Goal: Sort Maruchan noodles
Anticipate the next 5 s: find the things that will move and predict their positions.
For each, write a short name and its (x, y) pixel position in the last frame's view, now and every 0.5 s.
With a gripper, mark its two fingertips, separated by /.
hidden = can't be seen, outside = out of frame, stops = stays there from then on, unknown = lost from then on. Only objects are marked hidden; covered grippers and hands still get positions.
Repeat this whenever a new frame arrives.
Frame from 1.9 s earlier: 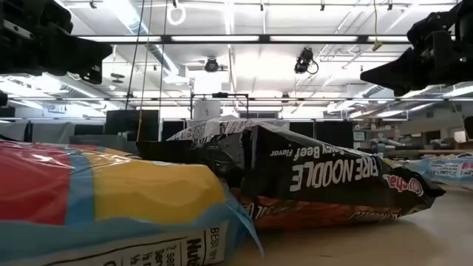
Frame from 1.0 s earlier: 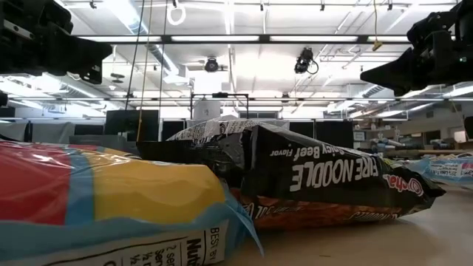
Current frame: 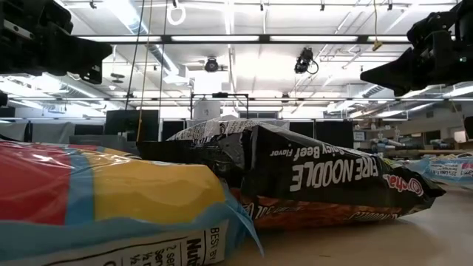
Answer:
red and white Maruchan noodle packet: hidden hidden hidden hidden hidden hidden hidden (346, 155) (297, 110) (248, 93) (234, 116)
robot's right gripper: (361, 77)/(360, 78) (360, 79)/(359, 79) (359, 70)/(358, 70) (355, 97)/(357, 98) (378, 138)/(392, 142) (369, 154)/(386, 163) (367, 160)/(383, 168) (365, 147)/(365, 148) (305, 76)/(305, 76) (257, 63)/(257, 63) (239, 89)/(239, 89)

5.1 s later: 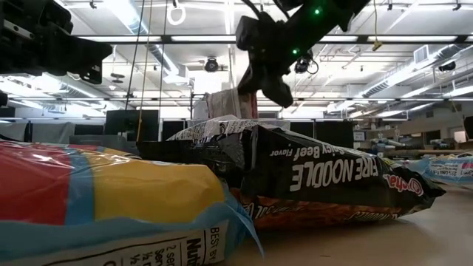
red and white Maruchan noodle packet: (232, 123) (232, 138) hidden hidden hidden hidden hidden hidden hidden hidden hidden
robot's right gripper: (238, 92)/(238, 91) (237, 106)/(236, 101) (237, 99)/(238, 92) (298, 79)/(304, 74) (353, 114)/(368, 112) (354, 146)/(369, 145) (360, 163)/(377, 162) (354, 129)/(359, 128) (359, 163)/(353, 150) (354, 171)/(350, 162) (338, 134)/(338, 134)

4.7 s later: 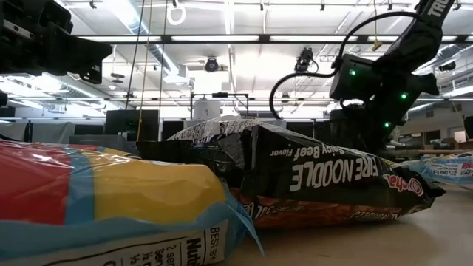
pink and green Maruchan noodle packet: hidden hidden (270, 52) (256, 76) (243, 99) (232, 119) (227, 129) hidden hidden hidden hidden
robot's right gripper: (350, 164)/(349, 163) (338, 102)/(338, 102) (287, 30)/(287, 30) (262, 80)/(262, 80) (239, 98)/(239, 98) (250, 100)/(250, 100) (222, 95)/(223, 96) (212, 83)/(213, 85) (221, 144)/(221, 144) (225, 165)/(224, 163) (227, 160)/(227, 159)

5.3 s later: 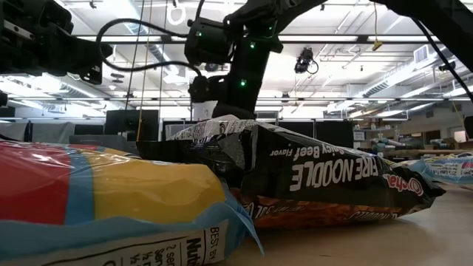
red and white Maruchan noodle packet: hidden hidden hidden hidden hidden hidden hidden (367, 12) (230, 45) (215, 95) (214, 133)
robot's right gripper: (223, 157)/(224, 156) (230, 103)/(230, 102) (458, 59)/(441, 69) outside outside outside outside outside (228, 6)/(228, 6) (215, 59)/(215, 59) (217, 104)/(216, 104)

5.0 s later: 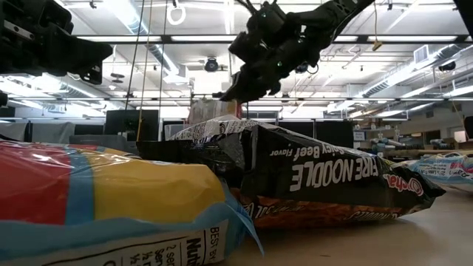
yellow Maruchan noodle packet: hidden hidden hidden hidden hidden hidden hidden hidden hidden (126, 68) (196, 75)
robot's left gripper: (112, 48)/(110, 46) (112, 48)/(110, 47) (112, 46)/(110, 44) outside outside outside outside (6, 163)/outside outside (128, 35)/(128, 34) (196, 56)/(196, 56)
robot's right gripper: (217, 104)/(216, 104) (223, 91)/(223, 91) (252, 13)/(249, 17) outside outside (245, 22)/(249, 25) (218, 70)/(228, 70) (222, 49)/(230, 50) (228, 34)/(236, 35) (249, 3)/(254, 9) (276, 1)/(279, 8)

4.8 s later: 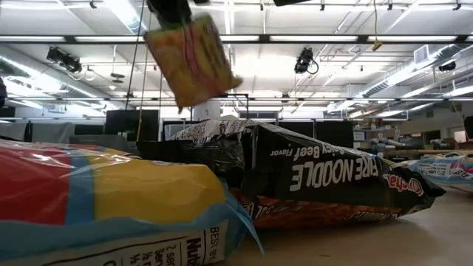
red and white Maruchan noodle packet: (196, 146) (196, 146) (196, 146) (191, 145) (191, 145) (191, 145) (191, 145) (191, 145) (183, 145) (177, 145) (177, 145)
yellow Maruchan noodle packet: (191, 61) (203, 95) (209, 123) (203, 136) (203, 136) (203, 137) (203, 138) (203, 137) (196, 132) stops
robot's left gripper: (186, 35)/(186, 35) (201, 70)/(201, 70) (221, 99)/(219, 96) (209, 117)/(206, 112) (219, 112)/(216, 108) (221, 115)/(219, 113) (221, 128)/(219, 126) (220, 127)/(220, 127) (209, 108)/(209, 108) (203, 108)/(203, 108) (185, 85)/(186, 81)
robot's right gripper: outside/(276, 5) (276, 3)/(279, 10) (273, 13)/(277, 18) (253, 63)/(257, 61) (257, 74)/(260, 72) (257, 120)/(257, 118) (234, 149)/(234, 145) (230, 149)/(232, 145) (229, 148)/(232, 144) (226, 145)/(229, 141) (236, 117)/(237, 114)

